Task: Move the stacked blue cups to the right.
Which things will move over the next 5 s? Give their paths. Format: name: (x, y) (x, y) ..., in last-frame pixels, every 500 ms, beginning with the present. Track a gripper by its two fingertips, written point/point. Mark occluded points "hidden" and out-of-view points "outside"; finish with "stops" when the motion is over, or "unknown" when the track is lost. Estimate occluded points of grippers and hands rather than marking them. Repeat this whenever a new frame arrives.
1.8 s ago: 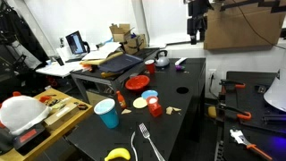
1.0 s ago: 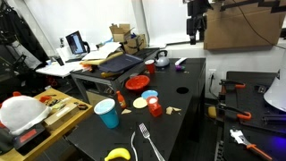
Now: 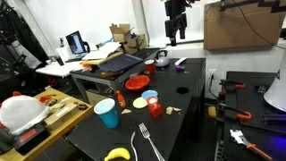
gripper: (182, 39)/(174, 46) (169, 43)/(162, 50) (161, 47)/(153, 55) (152, 53)/(144, 62) (143, 60)/(133, 70) (136, 67)/(124, 77) (131, 75)/(118, 85) (124, 81)/(109, 91) (118, 87)/(102, 96) (123, 92)/(107, 101) (124, 96)/(111, 104)

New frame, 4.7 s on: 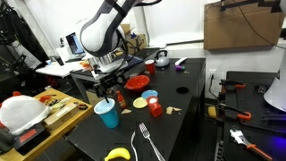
stacked blue cups: (107, 113) (106, 114) (105, 115) (106, 113) (119, 104) (143, 86) (157, 71) (166, 63) (173, 61) (177, 58) (180, 54)
gripper: (124, 93)/(108, 101) (122, 99)/(113, 105) (115, 104)/(114, 105) (110, 104)/(109, 105) (126, 92)/(125, 93) (150, 74)/(149, 75) (163, 58)/(162, 59) (171, 53)/(170, 53) (180, 52)/(179, 52) (183, 50)/(182, 50) (187, 46)/(186, 46)

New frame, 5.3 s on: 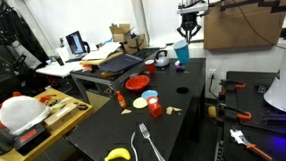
stacked blue cups: (182, 51) (184, 51) (187, 51) (188, 51) (189, 52) stops
gripper: (188, 44)/(187, 44) (191, 44)/(190, 44) (193, 46)/(192, 46) (194, 44)/(193, 44) (194, 46)/(194, 46) stops

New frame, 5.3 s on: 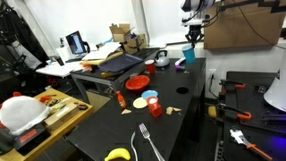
stacked blue cups: (189, 54) (187, 55) (186, 57) (185, 58) stops
gripper: (194, 48)/(193, 48) (191, 49)/(191, 49) (191, 51)/(190, 51) (191, 52)/(190, 52) (194, 52)/(187, 51) (200, 45)/(188, 45) (197, 35)/(185, 35) (190, 31)/(177, 31) (187, 34)/(175, 36) (186, 40)/(175, 43) (186, 43)/(176, 48)

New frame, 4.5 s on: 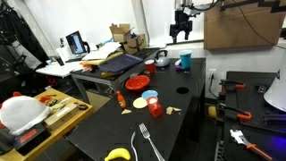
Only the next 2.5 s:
gripper: (186, 40)/(175, 43) (186, 43)/(176, 48) (184, 45)/(173, 50) (181, 44)/(170, 50) (181, 43)/(170, 49) (181, 35)/(170, 41)

